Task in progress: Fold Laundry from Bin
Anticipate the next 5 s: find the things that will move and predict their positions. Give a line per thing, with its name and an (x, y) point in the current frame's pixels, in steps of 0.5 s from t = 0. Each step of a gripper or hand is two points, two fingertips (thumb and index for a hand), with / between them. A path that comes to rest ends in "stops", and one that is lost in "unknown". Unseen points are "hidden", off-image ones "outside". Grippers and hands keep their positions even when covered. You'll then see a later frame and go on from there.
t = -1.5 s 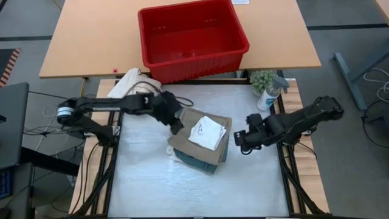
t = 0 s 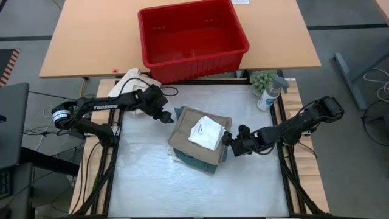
stack of folded clothes: (200, 139) (200, 139) (200, 139) (200, 139) (199, 139) (199, 139) (199, 139) (198, 137) (197, 128) (196, 118) (196, 107)
robot's left gripper: (169, 120)/(174, 122) (167, 120)/(173, 121) (166, 127)/(175, 126) (173, 129)/(178, 129) (173, 121)/(179, 123) (176, 130)/(183, 131) (180, 134)/(187, 135) (184, 137)/(191, 137) (188, 134)/(190, 133) (189, 119)/(190, 118) (193, 105)/(194, 104)
robot's right gripper: (222, 140)/(230, 145) (221, 143)/(230, 146) (220, 141)/(231, 143) (219, 141)/(230, 144) (219, 141)/(230, 144) (220, 140)/(231, 143) (211, 141)/(221, 148) (205, 137)/(214, 144) (205, 137)/(208, 139) (203, 120)/(206, 121) (201, 107)/(204, 108)

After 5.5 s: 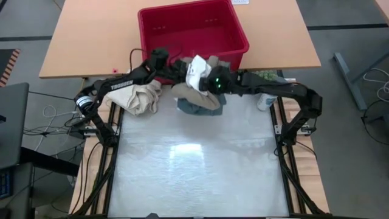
stack of folded clothes: (199, 85) (200, 52) (196, 26) (197, 32) (195, 43) (195, 46) (194, 49) stops
hand on the left: outside outside (174, 167)/(167, 164) (181, 162)/(174, 159) (183, 169)/(175, 166) (181, 169)/(170, 166) (179, 168)/(165, 166) (172, 162)/(159, 161) (166, 151)/(154, 152) (168, 153)/(160, 152) (175, 165)/(167, 161)
hand on the right: outside outside (209, 169)/(216, 164) (213, 165)/(220, 161) (209, 179)/(216, 174) (208, 177)/(218, 173) (207, 175)/(219, 172) (212, 170)/(225, 168) (220, 160)/(233, 159) (216, 162)/(225, 159) (213, 170)/(221, 166)
robot's left gripper: (198, 86)/(199, 84) (193, 52)/(194, 50) (192, 22)/(193, 20) (193, 32)/(193, 30) (194, 49)/(195, 47) (186, 52)/(187, 50) (181, 53)/(185, 50) (177, 54)/(183, 48) (173, 38)/(178, 31) (184, 20)/(185, 14) (190, 34)/(190, 34)
robot's right gripper: (202, 88)/(206, 89) (205, 52)/(208, 53) (196, 19)/(198, 21) (202, 29)/(204, 31) (196, 51)/(199, 52) (200, 53)/(202, 54) (203, 53)/(207, 55) (205, 50)/(212, 54) (211, 38)/(218, 42) (203, 23)/(207, 26) (198, 32)/(199, 32)

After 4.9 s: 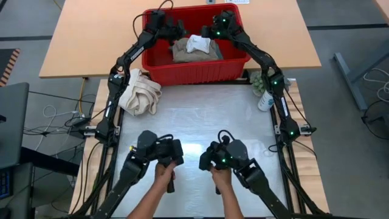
hand on the left: (175, 163)/(167, 160) (176, 171)/(167, 167) (173, 174)/(164, 170) (170, 175)/(161, 171) (170, 172)/(158, 169) (156, 185)/(143, 181) (137, 207)/(125, 202) outside outside outside outside
hand on the right: (212, 168)/(221, 165) (214, 176)/(222, 172) (214, 182)/(222, 177) (214, 183)/(222, 178) (219, 179)/(228, 175) (240, 189)/(252, 185) (266, 209)/(277, 206) outside outside outside outside
robot's left gripper: (190, 30)/(190, 30) (191, 46)/(191, 46) (188, 51)/(188, 51) (182, 57)/(182, 57) (183, 48)/(183, 48) (180, 23)/(182, 23) (172, 9)/(172, 10) (151, 46)/(150, 47) (82, 32)/(82, 32) (100, 61)/(100, 61) (120, 78)/(120, 79)
robot's right gripper: (199, 30)/(199, 30) (201, 45)/(201, 45) (199, 56)/(199, 56) (201, 61)/(201, 61) (201, 52)/(202, 52) (213, 23)/(214, 22) (227, 21)/(228, 20) (235, 81)/(233, 79) (299, 62)/(299, 60) (295, 93)/(294, 91) (304, 103)/(303, 101)

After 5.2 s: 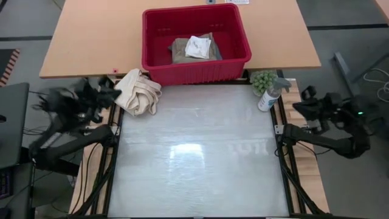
robot's left gripper: (121, 90)/(121, 90) (134, 109)/(133, 110) (147, 119)/(147, 119) (151, 126)/(151, 126) (155, 136)/(155, 136) (155, 141)/(154, 142) stops
robot's right gripper: (291, 105)/(291, 103) (257, 119)/(257, 118) (249, 128)/(249, 127) (243, 134)/(242, 132) stops

